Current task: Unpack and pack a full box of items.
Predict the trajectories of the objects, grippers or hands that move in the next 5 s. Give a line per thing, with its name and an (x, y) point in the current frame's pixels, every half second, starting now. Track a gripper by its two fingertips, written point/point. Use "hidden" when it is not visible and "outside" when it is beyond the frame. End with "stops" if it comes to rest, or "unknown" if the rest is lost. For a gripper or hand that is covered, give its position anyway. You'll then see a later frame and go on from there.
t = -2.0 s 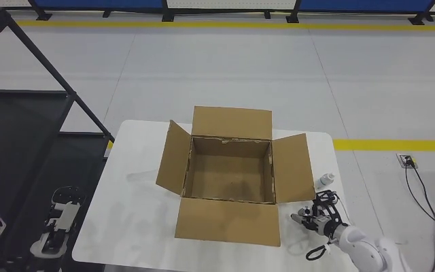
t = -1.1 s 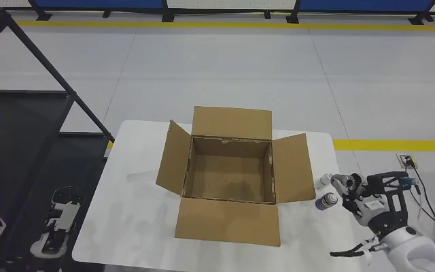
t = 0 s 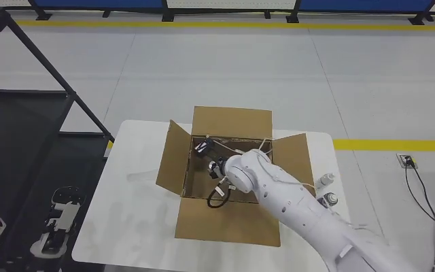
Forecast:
blue spray can: (326, 201) (326, 201) hidden hidden hidden (326, 201) (326, 201) (329, 190) (337, 163) (245, 154) (237, 159)
robot's right gripper: (209, 170)/(215, 165) (210, 174)/(216, 169) (206, 174)/(219, 163) (210, 171)/(224, 158) (288, 187)/(332, 174) (316, 211)/(353, 205) (313, 203)/(342, 199) (328, 195)/(337, 194) (331, 164)/(343, 160) (237, 158)/(245, 150) (227, 164)/(234, 159)

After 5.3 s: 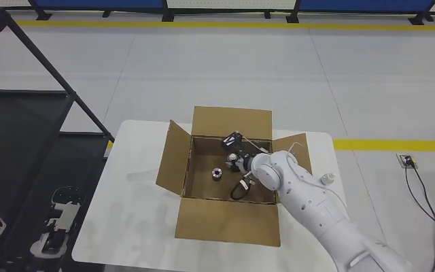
white plastic bottle: (324, 181) (324, 181) hidden (324, 181) (324, 181) (330, 178) (319, 166) (281, 151) (239, 168) (236, 175) (240, 174)
robot's right gripper: (226, 163)/(234, 158) (221, 167)/(241, 151) (238, 167)/(269, 145) (324, 186)/(363, 185) (313, 184)/(342, 186) (321, 177)/(328, 178) (345, 159)/(353, 160) (264, 151)/(272, 145) (228, 169)/(233, 164) (231, 177)/(236, 171) (226, 181)/(244, 163)

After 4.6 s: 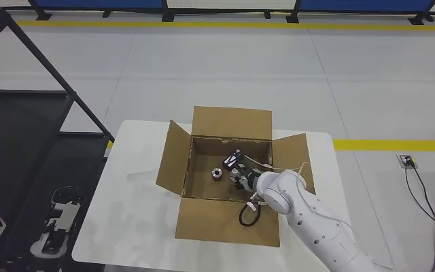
robot's left gripper: (72, 188)/(73, 205) (72, 188)/(73, 205) (72, 188)/(73, 205) (103, 178)/(111, 189) (149, 168)/(167, 175) (174, 176)/(194, 187) (189, 179)/(208, 184) (194, 181)/(214, 185) (196, 179)/(217, 184) (151, 173)/(164, 177) (150, 211)/(163, 220)
robot's right gripper: (230, 178)/(237, 170) (225, 181)/(245, 161) (227, 179)/(259, 151) (239, 165)/(270, 146) (310, 156)/(320, 154) (298, 163)/(300, 160) (269, 159)/(268, 157) (250, 161)/(257, 157) (246, 164)/(255, 154) (254, 161)/(263, 150) (265, 130)/(275, 131)

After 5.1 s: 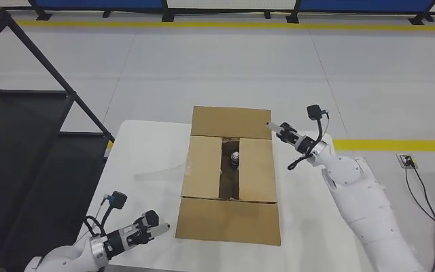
robot's left gripper: (155, 216)/(168, 226) (177, 220)/(190, 230) (185, 216)/(195, 226) (186, 203)/(192, 213) (185, 178)/(198, 182) (183, 167)/(208, 163) (182, 162)/(209, 154) (179, 160)/(205, 149) (157, 148)/(174, 133) (159, 156)/(175, 148) (110, 152)/(114, 137)
robot's right gripper: (267, 124)/(279, 128) (263, 120)/(277, 128) (261, 118)/(271, 127) (269, 113)/(271, 119) (262, 118)/(266, 124) (254, 129)/(259, 138) (248, 139)/(253, 150) (246, 145)/(250, 157) (248, 141)/(251, 153) (251, 146)/(247, 157) (253, 148)/(252, 161)

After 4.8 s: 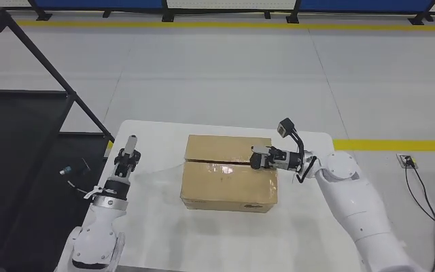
clear tape strip: (159, 174) (159, 174) (159, 174) (159, 174) (158, 173) (151, 166) (143, 154) (154, 146) (168, 140) (192, 142) (213, 151)
robot's left gripper: (131, 152)/(134, 137) (111, 153)/(115, 137) (137, 175)/(142, 155) (158, 189)/(165, 168) (169, 179)/(165, 153) (156, 166)/(146, 142) (142, 152)/(132, 132) (146, 145)/(142, 128) (168, 141)/(175, 128) (184, 140)/(199, 130) (196, 138)/(219, 131)
robot's right gripper: (253, 147)/(251, 160) (254, 148)/(252, 161) (252, 149)/(251, 162) (251, 150)/(251, 163) (252, 151)/(252, 163) (250, 147)/(252, 160) (247, 145)/(251, 160) (254, 144)/(255, 159) (273, 142)/(267, 156) (289, 142)/(278, 156) (293, 142)/(281, 156)

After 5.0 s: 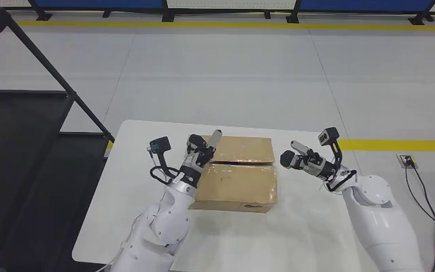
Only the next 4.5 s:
clear tape strip: (214, 152) (222, 158) stops
robot's left gripper: (196, 138)/(219, 132) (182, 131)/(196, 118) (136, 150)/(137, 132) (143, 154)/(146, 137) stops
robot's right gripper: (293, 142)/(281, 156) (290, 142)/(279, 155) (250, 128)/(252, 143) (259, 128)/(269, 143) (256, 135)/(268, 148) (254, 134)/(263, 149) (253, 138)/(258, 146) (255, 138)/(265, 139) (258, 140)/(271, 138) (257, 152)/(264, 137)

